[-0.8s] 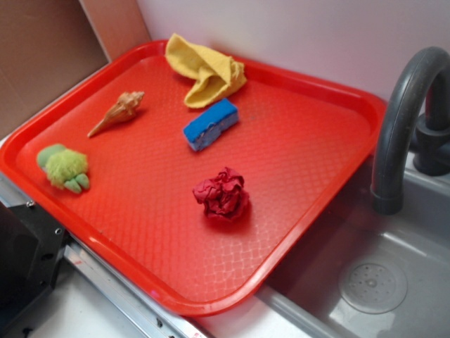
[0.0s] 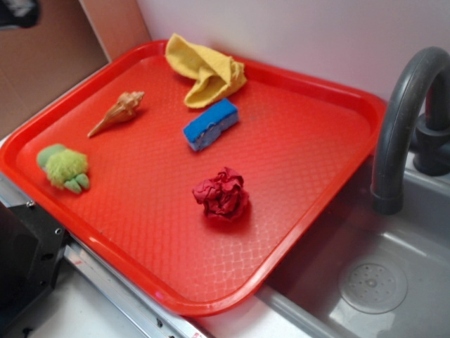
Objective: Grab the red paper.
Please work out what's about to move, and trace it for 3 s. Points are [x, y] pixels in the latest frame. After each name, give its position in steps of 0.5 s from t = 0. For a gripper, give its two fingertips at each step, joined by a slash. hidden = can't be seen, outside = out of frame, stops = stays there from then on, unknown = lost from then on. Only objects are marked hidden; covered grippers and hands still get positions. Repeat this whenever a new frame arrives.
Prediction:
crumpled red paper: [221, 194] [221, 194] [224, 194] [229, 194] [234, 193] [165, 136] [96, 79]
black robot gripper: outside outside [156, 126]/[207, 113] [184, 164]/[231, 156] [213, 202]/[255, 198] [141, 142]/[179, 138] [69, 82]/[103, 79]

